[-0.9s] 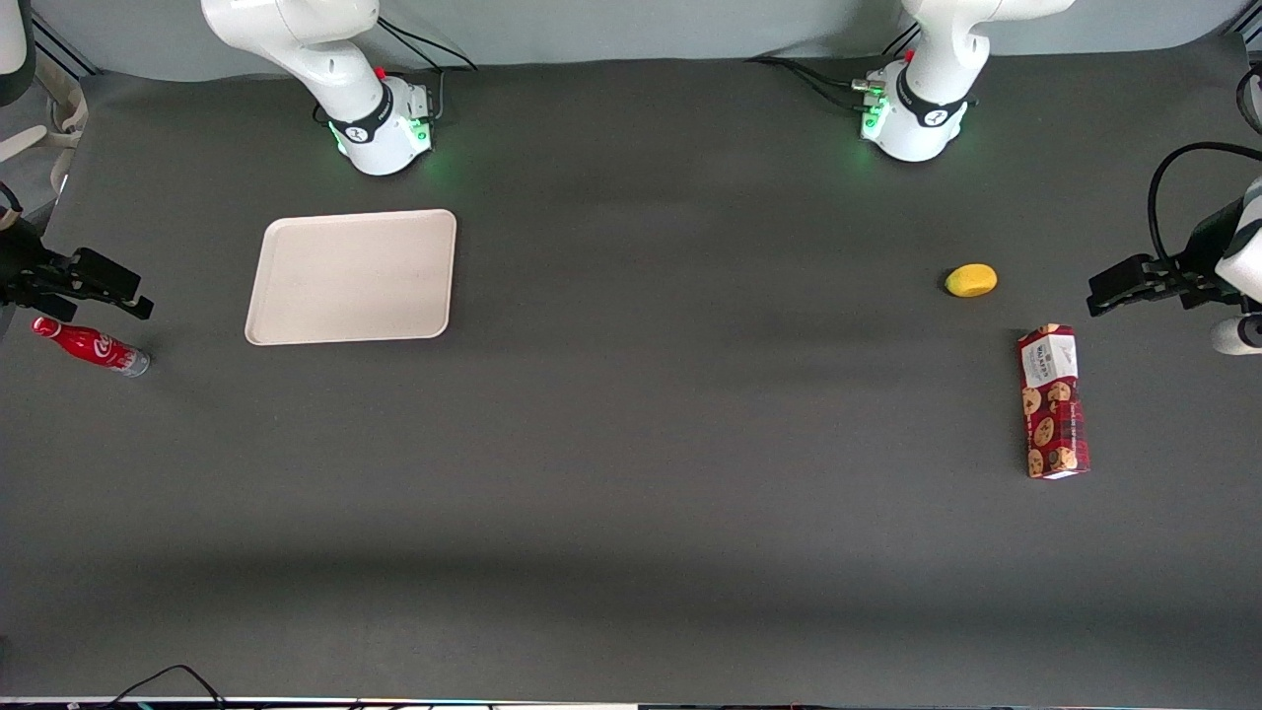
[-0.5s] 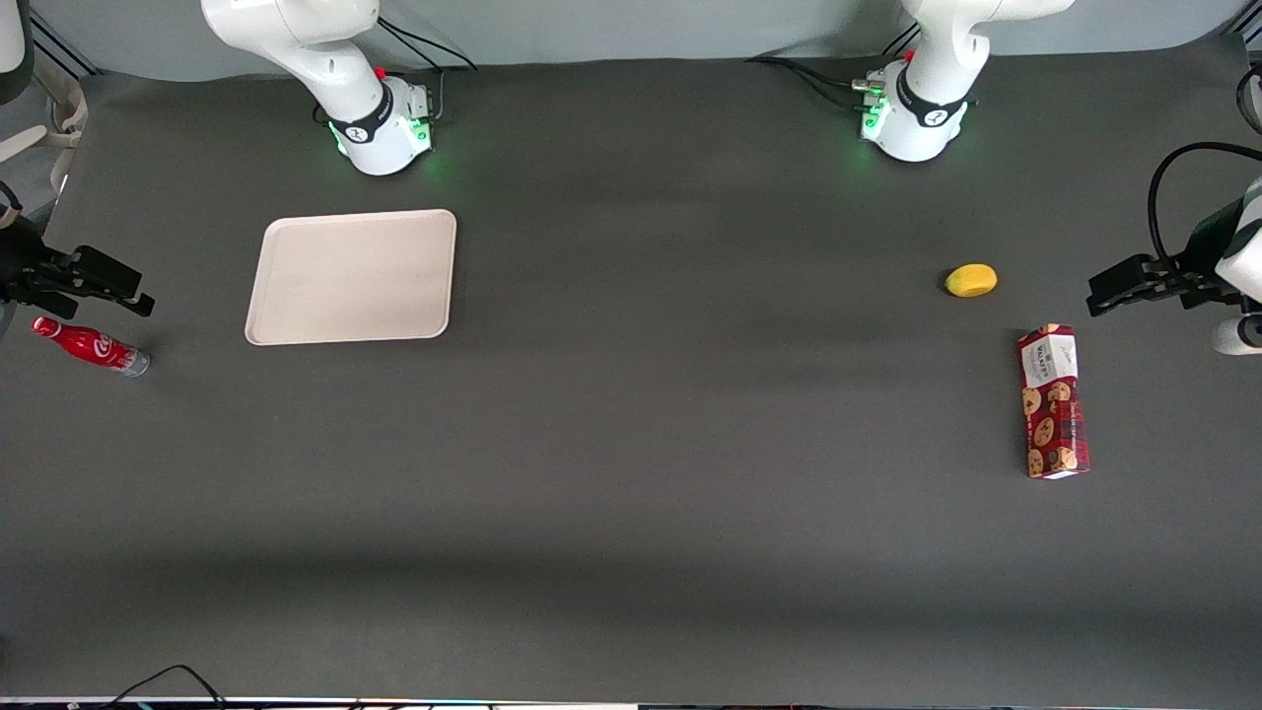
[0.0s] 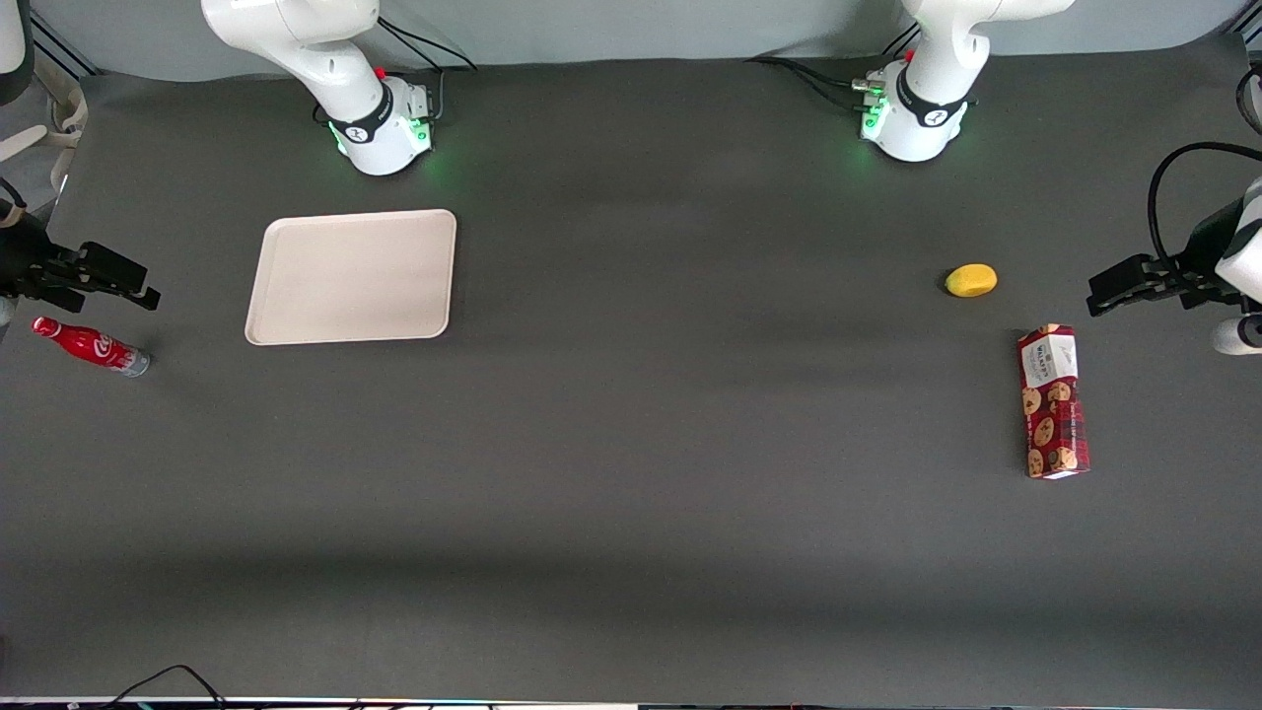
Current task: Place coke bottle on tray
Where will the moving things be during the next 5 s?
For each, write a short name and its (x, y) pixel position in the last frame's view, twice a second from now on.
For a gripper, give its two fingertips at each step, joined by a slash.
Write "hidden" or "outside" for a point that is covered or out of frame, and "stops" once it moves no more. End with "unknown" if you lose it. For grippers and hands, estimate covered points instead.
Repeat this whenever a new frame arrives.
red coke bottle: (93, 347) (93, 347) (93, 347) (93, 347) (93, 347) (93, 347) (93, 347) (93, 347) (92, 347) (83, 345) (56, 342)
gripper: (85, 305)/(155, 303) (8, 286)/(79, 295) outside outside/(5, 314) outside/(34, 314) (14, 301)/(59, 311) (20, 306)/(66, 317) (21, 310)/(66, 321) (28, 315)/(72, 327) (48, 327)/(63, 331) (49, 331)/(64, 335)

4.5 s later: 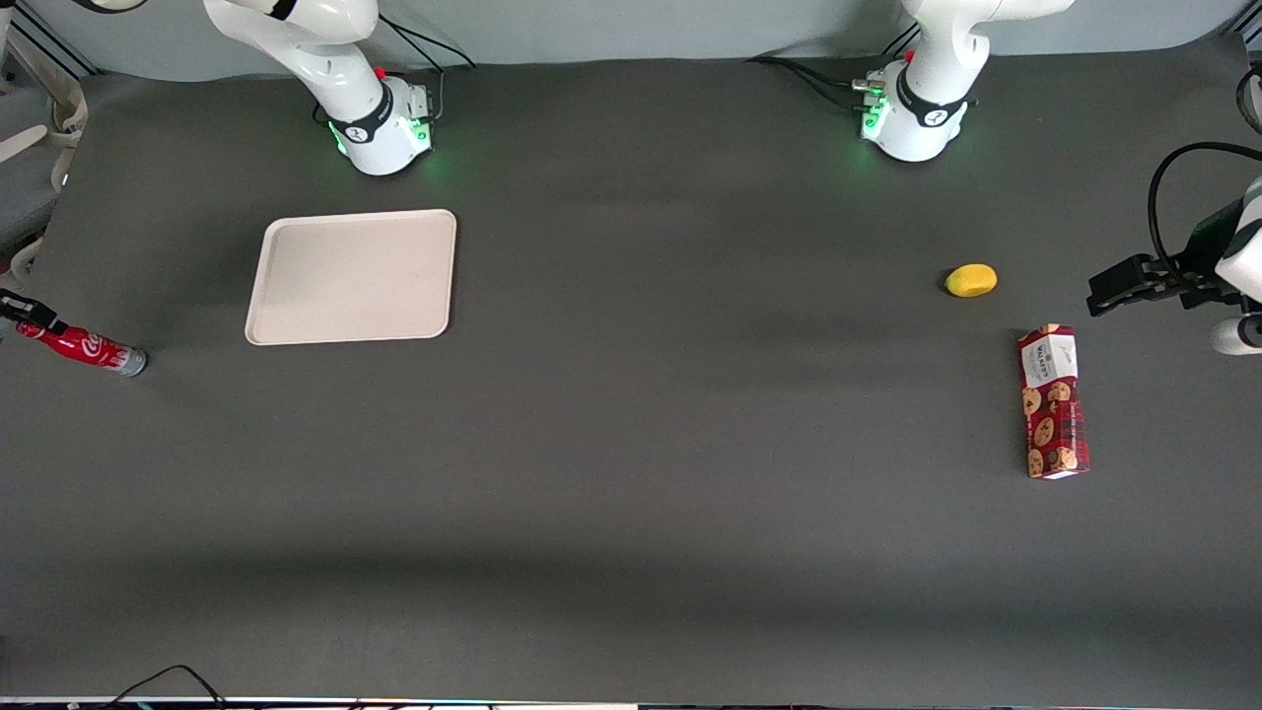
red coke bottle: (85, 345) (58, 342) (31, 339) (5, 335) (19, 308) (119, 301) (225, 309) (247, 304) (247, 300) (249, 294) (250, 290)
gripper: (47, 327)/(64, 331) (49, 330)/(64, 334) (27, 339)/(42, 343) outside outside (73, 277)/(88, 282) (205, 284)/(219, 290) (218, 281)/(233, 286) (217, 279)/(234, 284) (167, 271)/(210, 286) (89, 285)/(143, 303)

